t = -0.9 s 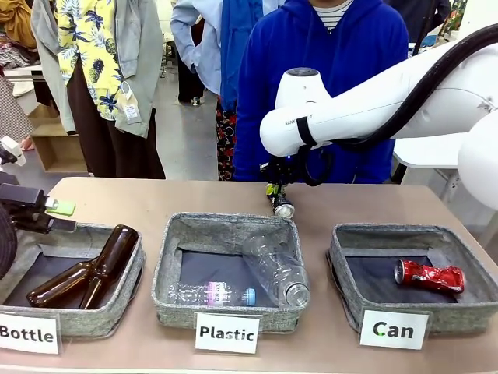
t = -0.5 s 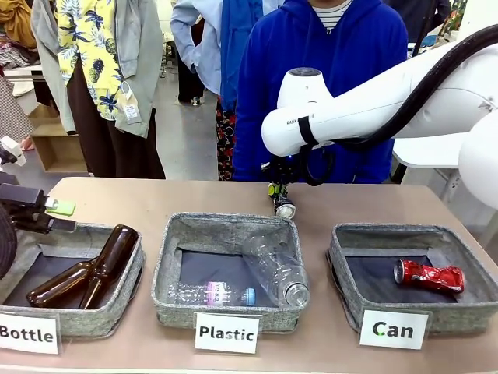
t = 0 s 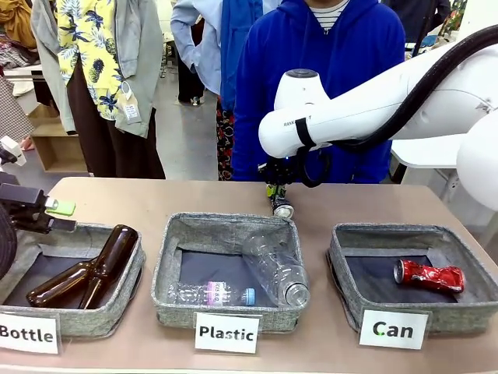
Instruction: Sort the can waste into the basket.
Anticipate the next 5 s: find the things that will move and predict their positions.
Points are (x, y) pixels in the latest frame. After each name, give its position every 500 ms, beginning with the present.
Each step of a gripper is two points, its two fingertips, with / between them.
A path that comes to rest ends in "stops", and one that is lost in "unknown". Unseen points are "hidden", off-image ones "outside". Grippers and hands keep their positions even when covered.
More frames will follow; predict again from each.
crushed black and green can: (279, 202) (279, 202) (281, 201) (282, 201) (277, 201) (277, 201) (280, 201) (280, 184) (323, 151) (396, 149) (437, 179)
robot's right gripper: (276, 194)/(273, 194) (283, 203)/(264, 202) (287, 205)/(262, 204) (291, 202)/(262, 201) (291, 199)/(263, 199) (283, 204)/(271, 204) (281, 205)/(271, 205) (274, 194)/(274, 194) (313, 157)/(313, 157) (392, 185)/(392, 185) (426, 215)/(436, 219)

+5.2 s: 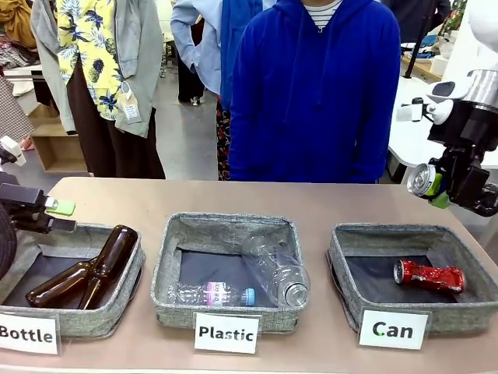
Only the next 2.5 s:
crushed black and green can: (453, 191) (445, 215) (415, 291) stops
brown glass bottle: (110, 264) (110, 265) (110, 266) (100, 270) (101, 270) (107, 270)
robot's right gripper: (424, 206)/(443, 217) (426, 207)/(444, 218) (426, 210)/(440, 221) (405, 195)/(405, 182) (372, 140)/(373, 95) (374, 145)/(373, 101)

